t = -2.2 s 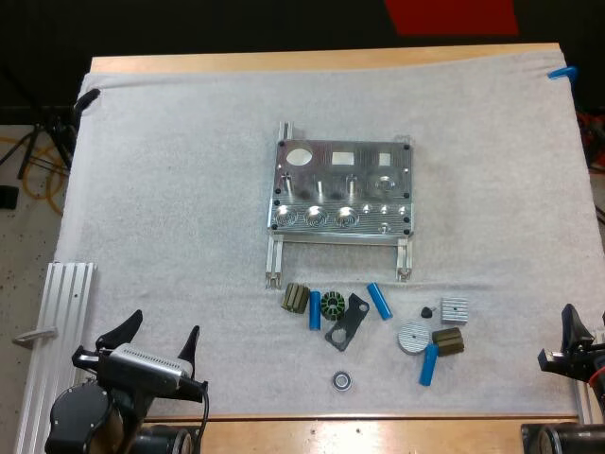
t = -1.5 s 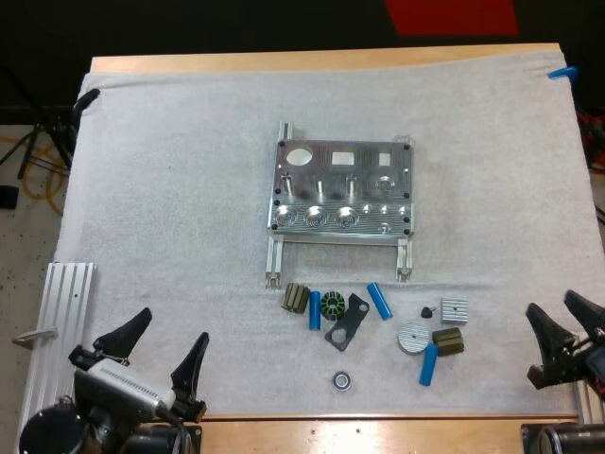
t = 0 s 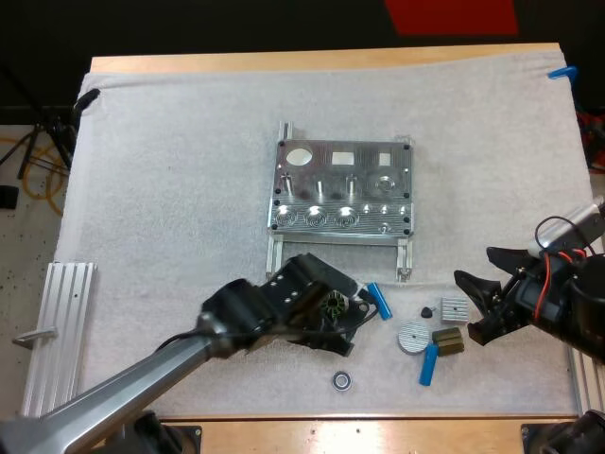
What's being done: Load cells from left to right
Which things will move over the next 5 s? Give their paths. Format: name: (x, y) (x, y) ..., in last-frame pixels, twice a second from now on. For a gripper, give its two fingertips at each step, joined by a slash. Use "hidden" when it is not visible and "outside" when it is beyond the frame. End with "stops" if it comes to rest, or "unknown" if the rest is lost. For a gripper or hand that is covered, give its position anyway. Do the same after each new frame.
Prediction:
blue cylindrical battery cell: hidden hidden hidden hidden hidden (326, 297) (329, 308) (334, 308) (343, 307) (344, 306) (342, 284)
robot's left gripper: (323, 316)/(343, 324) (326, 317)/(339, 321) (318, 325)/(337, 331) (322, 324)/(335, 328) (315, 285)/(325, 295) (310, 301)/(318, 316) (310, 312)/(317, 328) (313, 308)/(320, 324) (327, 310)/(333, 327) (328, 309)/(334, 326) (304, 275)/(333, 332)
robot's right gripper: (458, 279)/(487, 248) (460, 285)/(488, 254) (461, 287)/(489, 257) (461, 287)/(489, 257) (478, 269)/(511, 242) (429, 293)/(451, 263) (370, 299)/(373, 271) (358, 301)/(358, 278) (359, 304)/(356, 281) (359, 299)/(357, 289) (355, 285)/(356, 275)

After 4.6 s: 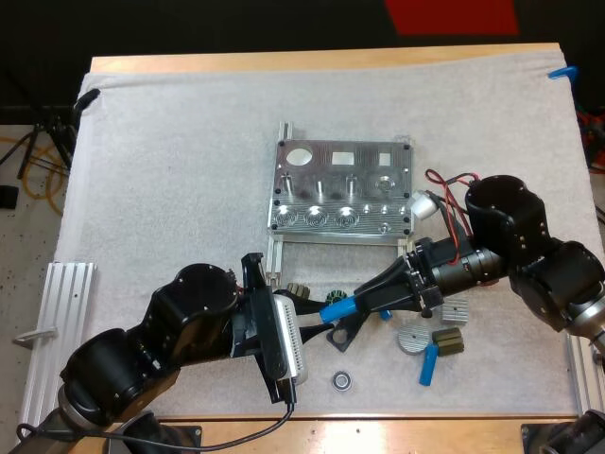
blue cylindrical battery cell: (344, 306) (341, 278) (359, 237) (373, 203) (374, 206) hidden hidden (368, 202) (367, 202) (367, 201) hidden
robot's left gripper: (328, 309)/(334, 326) (285, 266)/(320, 321) (210, 251)/(258, 289) (207, 269)/(253, 313) (214, 275)/(258, 321) stops
robot's right gripper: (359, 299)/(357, 289) (354, 273)/(356, 264) (361, 234)/(368, 226) (378, 198)/(388, 188) (375, 197)/(384, 187) (373, 191)/(383, 181) (367, 196)/(376, 187) (371, 200)/(379, 191) (367, 201)/(376, 191) stops

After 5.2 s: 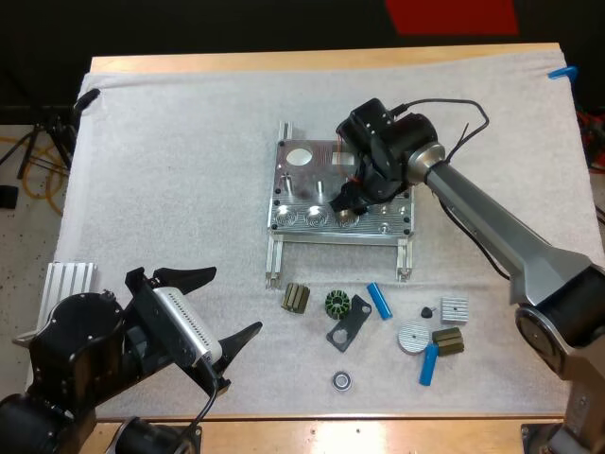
robot's left gripper: (216, 276)/(259, 321) (216, 276)/(259, 321) (220, 278)/(261, 324) (240, 259)/(279, 304) (332, 239)/(358, 292) (348, 232)/(376, 276) (373, 244)/(412, 270) (404, 245)/(406, 294) (397, 244)/(390, 290) (392, 257)/(385, 302) (395, 271)/(390, 298)
robot's right gripper: (357, 205)/(379, 182) (356, 176)/(389, 141) (384, 151)/(412, 122) (423, 214)/(452, 183) (480, 308)/(509, 278) (504, 344)/(533, 315) (504, 344)/(534, 316) (504, 344)/(534, 316) (508, 354)/(538, 327) (514, 349)/(546, 323) (513, 346)/(545, 320)

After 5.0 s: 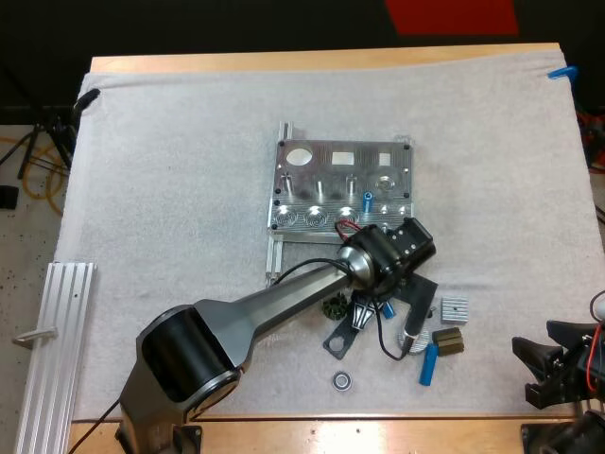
blue cylindrical battery cell: (382, 301) (382, 301) (382, 301) (379, 304) (387, 301) hidden (323, 270) (283, 311) stops
robot's left gripper: (395, 271)/(390, 298) (404, 274)/(396, 314) (400, 279)/(394, 305) (394, 283)/(389, 309) (391, 289)/(389, 302) (388, 268)/(389, 282) (319, 259)/(324, 276) (270, 305)/(277, 321) stops
robot's right gripper: (513, 346)/(545, 320) (513, 346)/(545, 321) (513, 346)/(545, 321) (513, 346)/(546, 321) (513, 346)/(546, 321) (508, 334)/(541, 309) (485, 307)/(516, 279) (419, 283)/(442, 255) (374, 274)/(390, 250) (305, 309)/(317, 281) (289, 310)/(297, 284)

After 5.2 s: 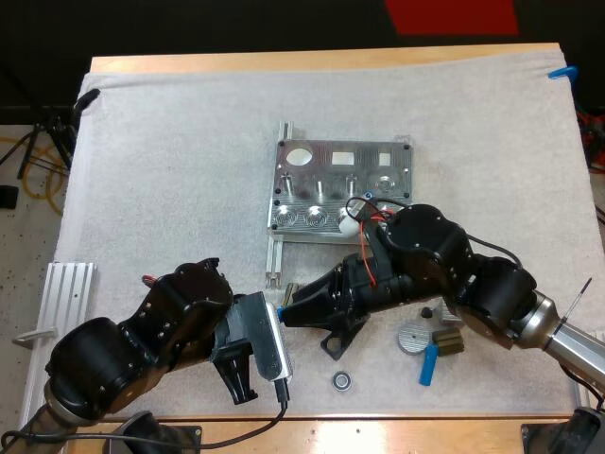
blue cylindrical battery cell: (281, 313) (281, 313) (280, 314) (279, 316) (278, 316) (280, 313) (305, 294) (345, 262) (365, 238) (380, 218) hidden
robot's left gripper: (270, 309)/(277, 325) (272, 308)/(280, 324) (272, 308)/(280, 324) (247, 282)/(271, 323) (149, 279)/(190, 311) (86, 274)/(138, 293) (116, 275)/(159, 295) (126, 340)/(159, 368) (123, 322)/(160, 339) (158, 337)/(189, 362) (176, 349)/(203, 380)
robot's right gripper: (288, 314)/(295, 288) (287, 319)/(289, 306) (287, 317)/(290, 307) (287, 318)/(289, 308) (287, 318)/(289, 308) (288, 318)/(290, 307) (299, 303)/(302, 291) (357, 262)/(367, 249) (364, 250)/(374, 237) (384, 224)/(394, 211) (390, 193)/(397, 181)

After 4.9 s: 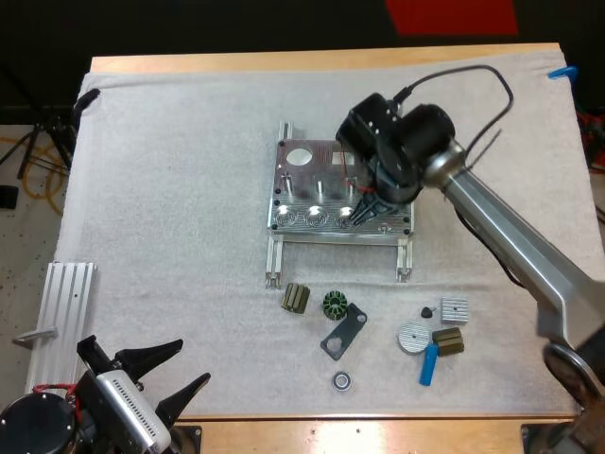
robot's right gripper: (387, 199)/(395, 187) (388, 205)/(394, 192) (385, 208)/(391, 196) (386, 209)/(392, 198) (386, 212)/(392, 200) (388, 209)/(394, 197) (383, 203)/(390, 192) (383, 204)/(391, 193) (386, 204)/(396, 195) (387, 205)/(399, 193) (390, 209)/(413, 185)

